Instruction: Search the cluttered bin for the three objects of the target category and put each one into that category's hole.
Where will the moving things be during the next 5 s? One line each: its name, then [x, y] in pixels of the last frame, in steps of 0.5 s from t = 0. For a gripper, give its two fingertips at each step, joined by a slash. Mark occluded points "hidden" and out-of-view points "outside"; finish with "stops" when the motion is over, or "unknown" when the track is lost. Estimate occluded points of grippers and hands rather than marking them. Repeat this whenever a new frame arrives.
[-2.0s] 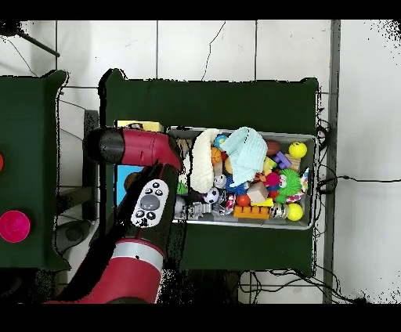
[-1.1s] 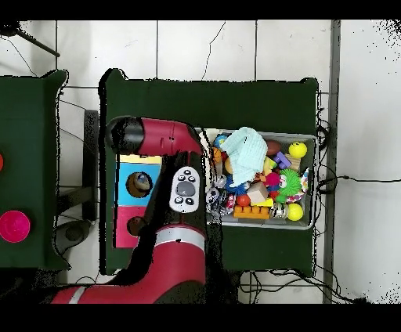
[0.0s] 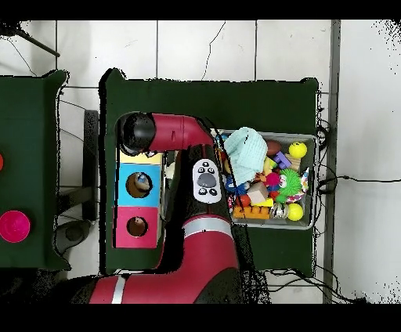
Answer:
gripper: [151, 143]/[151, 143] [148, 142]/[148, 142] [140, 139]/[140, 139] [139, 138]/[139, 138] [139, 138]/[140, 139] [137, 139]/[144, 147] [137, 139]/[144, 147] [135, 138]/[142, 147] [134, 138]/[141, 147] [133, 136]/[133, 136] [133, 135]/[133, 135]

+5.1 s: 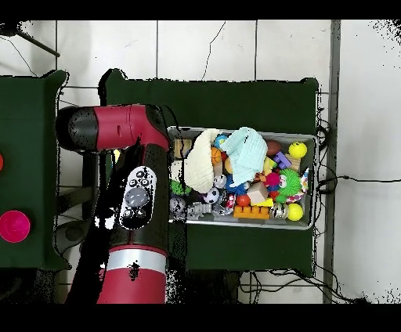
gripper: [133, 135]/[133, 135] [133, 134]/[133, 134] [124, 117]/[133, 128] [121, 105]/[131, 117] [122, 105]/[127, 112] [123, 106]/[123, 106] [123, 109]/[123, 109] [130, 119]/[130, 119] [134, 128]/[134, 128] [136, 137]/[136, 137] [137, 136]/[137, 136]

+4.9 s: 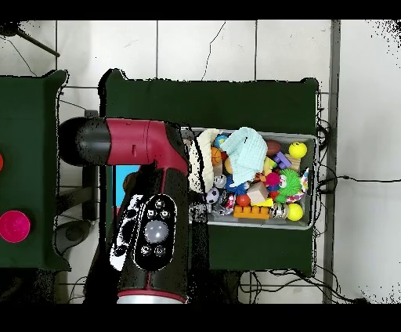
gripper: [137, 137]/[137, 137] [135, 136]/[135, 136] [131, 136]/[131, 136] [131, 138]/[131, 138] [137, 148]/[137, 148] [137, 148]/[137, 148] [137, 142]/[137, 142] [138, 141]/[138, 141] [135, 148]/[135, 148] [131, 151]/[131, 151] [127, 143]/[127, 143]

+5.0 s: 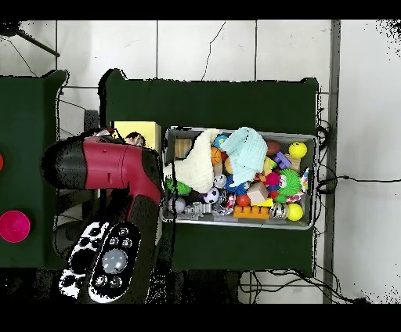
gripper: [127, 143]/[127, 143] [128, 142]/[128, 142] [139, 139]/[139, 139] [148, 138]/[148, 138] [138, 146]/[138, 146] [132, 148]/[132, 148] [145, 141]/[145, 141] [149, 137]/[149, 137] [152, 138]/[152, 138] [152, 148]/[152, 148] [168, 147]/[168, 147]

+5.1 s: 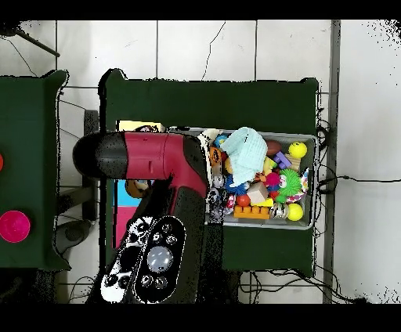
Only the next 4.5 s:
gripper: [168, 144]/[168, 144] [160, 127]/[160, 127] [162, 113]/[162, 113] [168, 102]/[168, 102] [173, 96]/[173, 96] [195, 83]/[195, 83] [224, 76]/[224, 76] [241, 85]/[241, 85] [245, 95]/[245, 95] [258, 104]/[258, 104]

